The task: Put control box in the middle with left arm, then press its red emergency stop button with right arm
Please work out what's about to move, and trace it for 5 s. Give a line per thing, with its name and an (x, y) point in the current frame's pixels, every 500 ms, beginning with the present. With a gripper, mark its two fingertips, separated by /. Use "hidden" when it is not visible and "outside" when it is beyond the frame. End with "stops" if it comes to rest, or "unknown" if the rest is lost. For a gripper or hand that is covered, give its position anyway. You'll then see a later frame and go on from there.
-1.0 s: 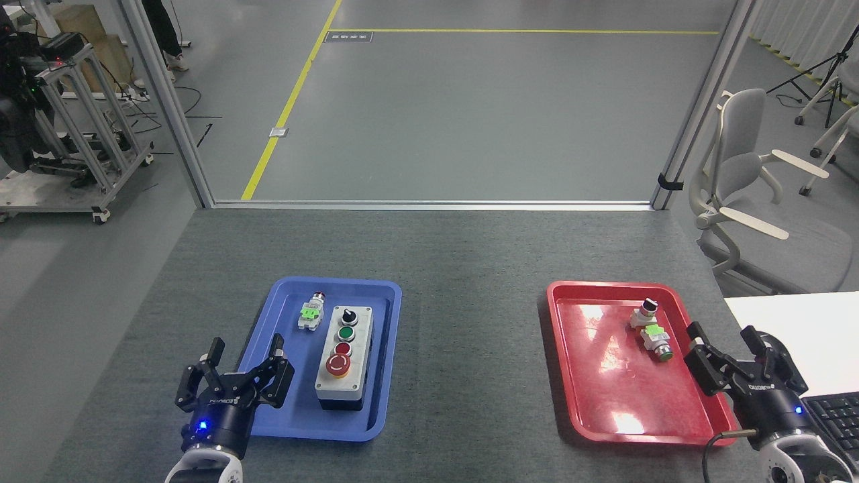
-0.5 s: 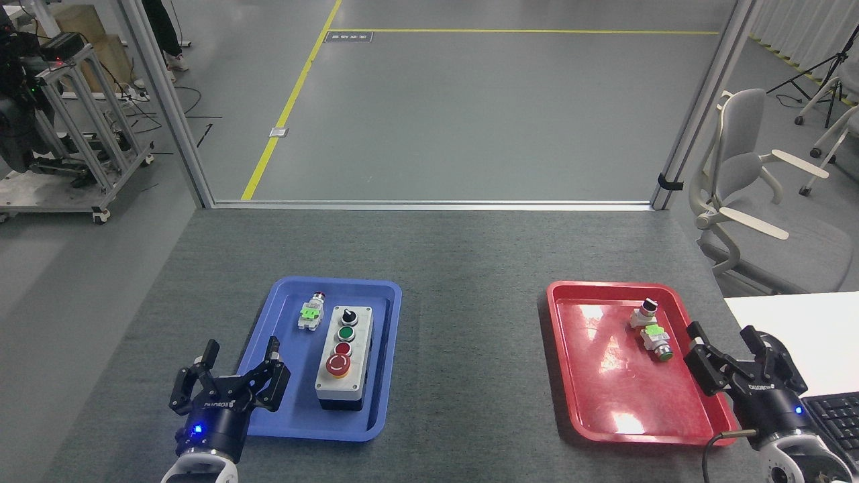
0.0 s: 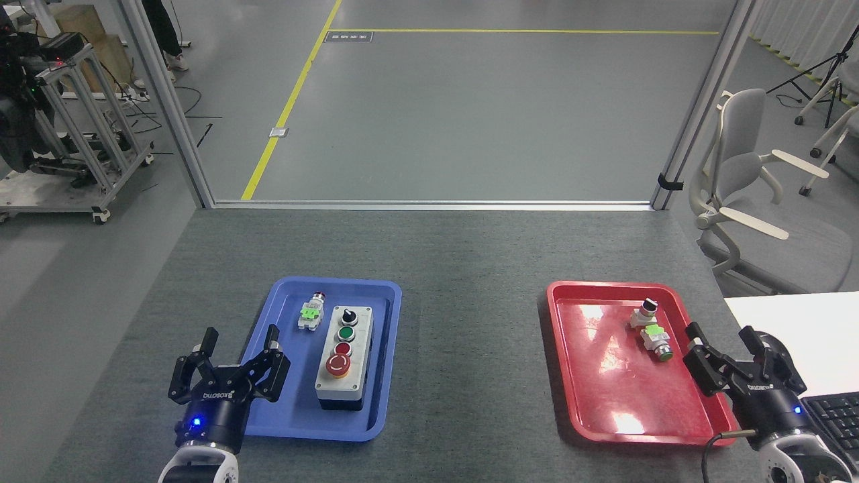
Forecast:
grey push-button control box: (345, 357) (345, 357) (345, 357) (345, 357) (345, 357) (345, 357) (342, 350) (412, 312) (450, 336) (448, 348) (433, 354)
robot's left gripper: (212, 328)/(268, 324) (224, 332)/(279, 330) (262, 340)/(318, 346) (288, 358)/(341, 363) (306, 373)/(358, 377) (313, 381)/(364, 381) (337, 366)/(337, 366) (402, 325)/(402, 325) (476, 366)/(476, 366) (436, 360)/(436, 360) (425, 369)/(425, 369)

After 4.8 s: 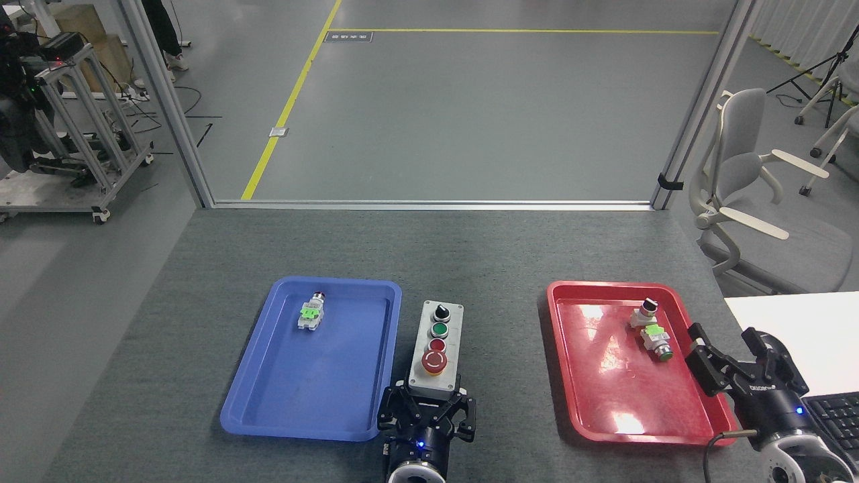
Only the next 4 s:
grey push-button control box: (436, 352) (428, 358) (432, 363) (437, 368) stops
robot's left gripper: (431, 367)/(431, 367) (423, 373)/(426, 373) (404, 384)/(456, 387) (415, 405)/(469, 407) (344, 403)/(402, 397) (206, 343)/(265, 336) (190, 319)/(246, 322) (191, 323)/(247, 326) (214, 349)/(269, 350)
robot's right gripper: (745, 326)/(694, 324) (744, 327)/(694, 325) (747, 326)/(696, 324) (749, 324)/(700, 321) (732, 290)/(732, 290) (565, 272)/(565, 272) (452, 335)/(452, 335) (439, 359)/(439, 359) (442, 368)/(442, 368)

